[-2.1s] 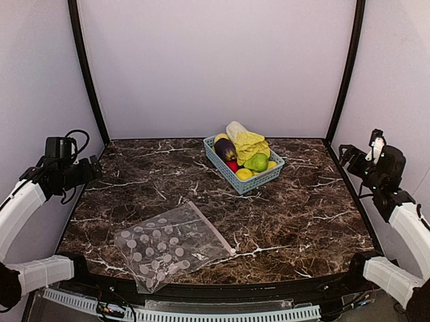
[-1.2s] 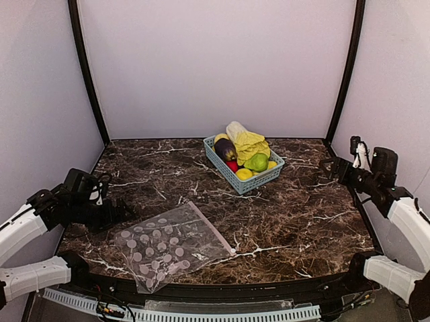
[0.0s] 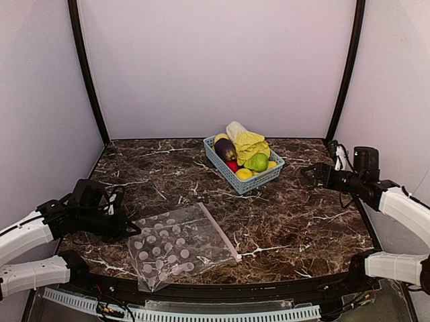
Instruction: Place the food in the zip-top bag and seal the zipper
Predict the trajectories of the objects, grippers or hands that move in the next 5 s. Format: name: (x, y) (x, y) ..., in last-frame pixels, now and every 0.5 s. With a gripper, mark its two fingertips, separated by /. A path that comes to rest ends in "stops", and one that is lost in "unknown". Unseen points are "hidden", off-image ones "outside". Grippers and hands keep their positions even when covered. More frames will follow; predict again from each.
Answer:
clear dotted zip-top bag: (181, 245) (188, 225) (201, 195) (210, 184) (210, 173) (218, 157) (223, 147) (219, 143) (218, 145) (211, 154) (212, 174)
robot's left gripper: (139, 232)/(140, 231) (151, 209)/(152, 209) (171, 165)/(171, 165) (167, 160)/(167, 161) (162, 155)/(167, 163) (145, 144)/(163, 155) (195, 161)/(214, 175) (195, 169)/(208, 176) (200, 170)/(201, 170) (189, 161)/(189, 162) (183, 187)/(183, 188)
robot's right gripper: (302, 171)/(318, 175) (298, 172)/(314, 174) (279, 172)/(287, 169) (261, 171)/(263, 168) (260, 168)/(260, 168) (258, 146)/(258, 146) (236, 133)/(237, 134) (229, 128)/(229, 128) (229, 130)/(229, 130) (251, 110)/(268, 119) (244, 139)/(260, 127)

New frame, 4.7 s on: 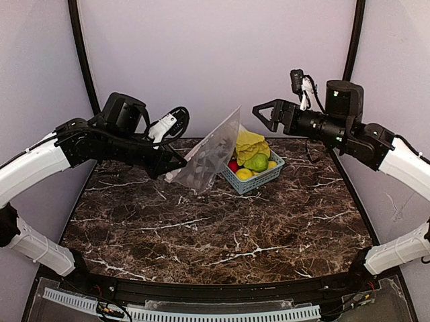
clear dotted zip-top bag: (209, 157) (213, 182) (214, 199) (213, 200) (214, 201) (212, 199) (205, 191) (204, 195) (202, 198) (197, 195) (196, 195)
robot's left gripper: (185, 163)/(186, 164) (180, 190)/(181, 190) (180, 196)/(180, 197) (181, 196)/(181, 196) (181, 196)/(181, 196) (183, 192)/(183, 192) (161, 140)/(175, 162) (150, 130)/(163, 145) (165, 145)/(173, 152) (176, 154)/(178, 156) (177, 153)/(178, 155)
robot's right gripper: (253, 110)/(274, 114) (239, 147)/(251, 128) (227, 175)/(232, 149) (223, 187)/(225, 166) (223, 188)/(224, 173) (223, 183)/(223, 183) (223, 173)/(223, 173) (227, 162)/(227, 162) (229, 175)/(229, 175) (225, 173)/(225, 173) (224, 173)/(224, 173)

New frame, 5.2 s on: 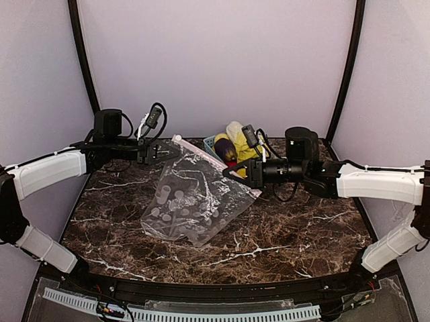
clear dotted zip-top bag: (196, 195) (195, 196) (194, 196) (203, 215) (204, 219) stops
robot's left gripper: (178, 153)/(178, 154) (177, 151)/(177, 151) (179, 152)/(179, 152) (192, 174)/(192, 175) (193, 176)/(193, 177) (193, 177)/(193, 177) (193, 177)/(193, 178) (194, 176)/(193, 179) (194, 174)/(192, 177) (193, 173)/(192, 174) (193, 172)/(192, 172)
robot's right gripper: (224, 173)/(224, 173) (223, 175)/(223, 175) (223, 178)/(226, 176) (211, 153)/(215, 150) (197, 173)/(200, 170) (194, 170)/(196, 168) stops

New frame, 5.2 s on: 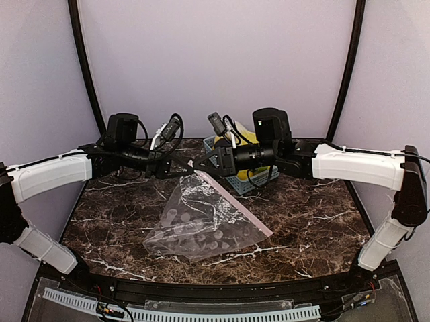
clear dotted zip-top bag: (204, 217) (203, 216) (201, 214) (199, 211) (194, 209) (190, 206) (185, 202) (181, 198) (177, 195) (172, 190) (168, 186)
robot's left gripper: (192, 171)/(192, 171) (191, 168)/(191, 168) (189, 166)/(189, 166) (186, 162)/(186, 162) (184, 159)/(184, 159) (180, 155)/(180, 155) (176, 152)/(176, 152) (171, 147)/(171, 147) (165, 144)/(165, 144) (159, 141)/(159, 141) (153, 138)/(153, 138)

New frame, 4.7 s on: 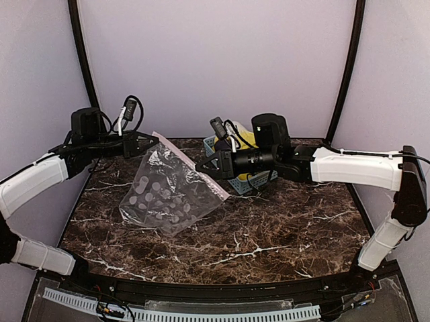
clear dotted zip-top bag: (170, 188) (167, 185) (163, 181) (159, 178) (153, 174) (150, 174) (168, 173) (184, 190) (185, 192) (184, 191) (179, 190)
robot's left gripper: (157, 140)/(157, 140) (151, 137)/(151, 137) (145, 134)/(145, 134) (139, 132)/(140, 132) (133, 129)/(133, 129) (131, 128)/(131, 128) (156, 137)/(156, 137) (167, 150)/(168, 151) (168, 151)/(168, 152) (168, 151)/(168, 152) (167, 133)/(167, 133)
robot's right gripper: (196, 169)/(197, 168) (196, 168)/(197, 168) (196, 168)/(197, 167) (196, 167)/(197, 167) (197, 169)/(198, 169) (197, 171)/(198, 170) (214, 167)/(225, 163) (220, 159)/(231, 152) (213, 165)/(222, 160) (206, 170)/(212, 166) (183, 172)/(183, 172)

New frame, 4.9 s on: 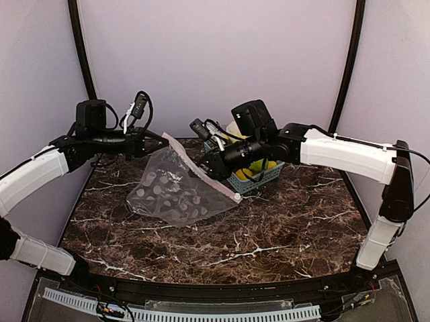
clear dotted zip-top bag: (178, 188) (183, 198) (185, 199) (184, 197) (183, 198) (182, 198) (183, 193) (184, 188) (178, 183) (173, 181) (170, 182)
robot's left gripper: (168, 142)/(168, 143) (163, 119)/(169, 122) (178, 144)/(190, 143) (204, 172)/(216, 169) (203, 174)/(213, 172) (198, 177)/(203, 176) (200, 181)/(200, 181) (201, 167)/(201, 167) (194, 168)/(195, 168) (186, 171)/(187, 171) (183, 171)/(184, 171)
robot's right gripper: (190, 175)/(190, 175) (195, 174)/(196, 174) (213, 180)/(214, 180) (207, 184)/(208, 184) (206, 183)/(207, 183) (210, 182)/(210, 182) (210, 183)/(211, 183) (231, 182)/(232, 182) (213, 185)/(234, 184) (238, 146)/(264, 144) (247, 142)/(269, 138)

